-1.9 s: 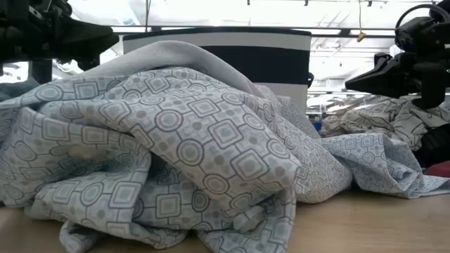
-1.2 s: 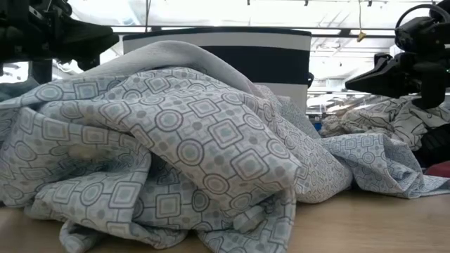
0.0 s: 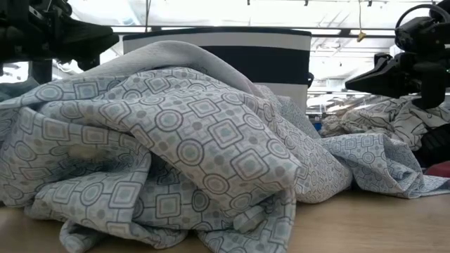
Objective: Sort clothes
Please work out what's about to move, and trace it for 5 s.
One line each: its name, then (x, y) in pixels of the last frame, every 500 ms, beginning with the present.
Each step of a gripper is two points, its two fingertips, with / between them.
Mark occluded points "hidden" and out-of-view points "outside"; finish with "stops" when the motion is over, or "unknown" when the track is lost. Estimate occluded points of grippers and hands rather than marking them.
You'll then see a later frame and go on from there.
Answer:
robot's left gripper: (117, 38)/(111, 31) (117, 38)/(111, 31) (117, 38)/(111, 31) (117, 36)/(111, 30) outside outside outside (76, 27)/(75, 18) (19, 41)/(22, 35) outside outside

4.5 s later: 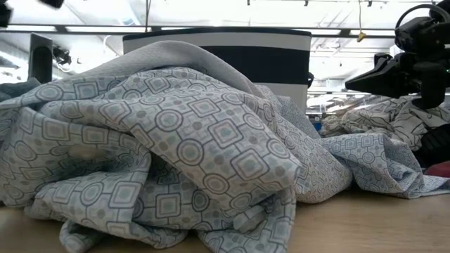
dark olive garment: hidden hidden hidden hidden hidden hidden hidden hidden (85, 42) (167, 21) (202, 13)

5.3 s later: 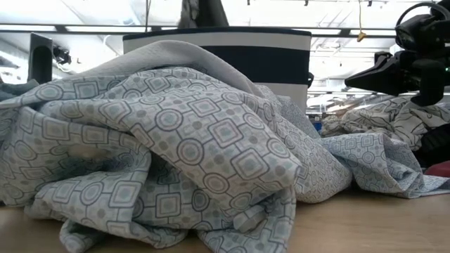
robot's left gripper: outside (228, 61)/(228, 60) (222, 70)/(227, 67) (213, 45)/(217, 41) outside (161, 0)/outside (140, 27)/(141, 20) (127, 46)/(127, 39) (125, 45)/(125, 38) (125, 45)/(125, 39) (117, 56)/(118, 51)
robot's right gripper: (345, 84)/(344, 83) (345, 83)/(344, 82) (345, 83)/(344, 82) (344, 83)/(343, 83) (343, 83)/(343, 83) (343, 80)/(342, 80) (344, 70)/(343, 71) (345, 33)/(345, 33) (351, 30)/(351, 30) (359, 41)/(359, 41) (359, 41)/(359, 41)

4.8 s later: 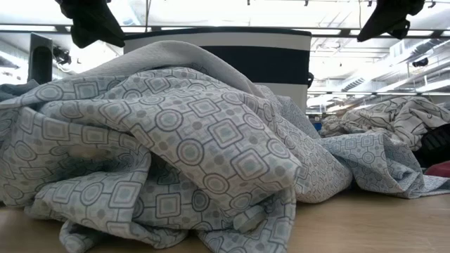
robot's left gripper: (124, 46)/(125, 39) (88, 77)/(91, 75) (56, 125)/(60, 124) (71, 116)/(72, 116) (95, 73)/(95, 72) (95, 75)/(100, 74) (81, 85)/(87, 85) (89, 98)/(95, 100) (84, 111)/(84, 112) (72, 91)/(72, 91) (108, 21)/(108, 21)
robot's right gripper: (359, 41)/(359, 41) (359, 40)/(359, 41) (357, 42)/(357, 42) (352, 43)/(352, 44) (352, 45)/(352, 45) (352, 45)/(352, 45) (351, 48)/(351, 48) stops

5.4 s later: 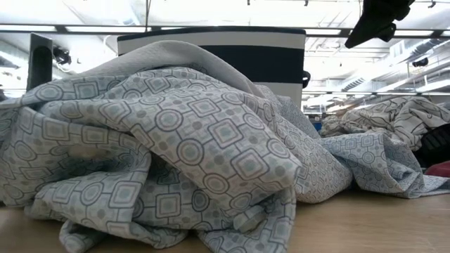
blue-grey garment: hidden hidden hidden hidden hidden hidden (152, 24) (181, 30) (210, 37) (224, 42) (224, 44)
robot's left gripper: outside (118, 7)/(120, 2) (85, 49)/(89, 45) (72, 110)/(75, 110) (81, 56)/(82, 56) outside outside outside (196, 43)/(197, 42) (182, 77)/(186, 75) (211, 74)/(216, 70)
robot's right gripper: (347, 47)/(347, 47) (347, 47)/(347, 47) (345, 50)/(345, 51) (346, 56)/(346, 57) (346, 57)/(346, 57) (346, 57)/(346, 57) (346, 56)/(346, 57) (343, 54)/(343, 55) stops

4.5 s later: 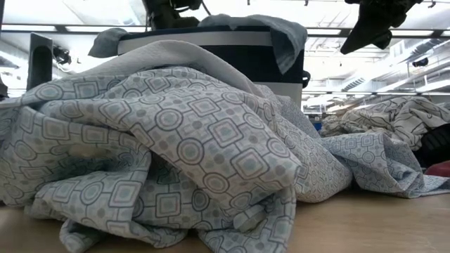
blue-grey garment: (224, 42) (224, 44) (225, 46) (225, 48) (225, 48) (225, 48) (225, 48) (225, 48) (226, 47) (229, 44) (235, 46)
robot's left gripper: (182, 77)/(186, 75) (211, 74)/(216, 70) (213, 136)/(219, 135) (209, 120)/(216, 118) (200, 42)/(204, 38) outside (120, 4)/outside (102, 33)/(103, 24) (112, 37)/(113, 31) outside (192, 18)/(193, 18)
robot's right gripper: (342, 53)/(342, 53) (342, 53)/(342, 53) (342, 53)/(342, 53) (342, 53)/(342, 53) (343, 53)/(343, 54) (343, 54)/(343, 54) (342, 53)/(342, 53) (342, 53)/(342, 53) (341, 53)/(341, 53) (340, 52)/(340, 52) (335, 46)/(335, 46)

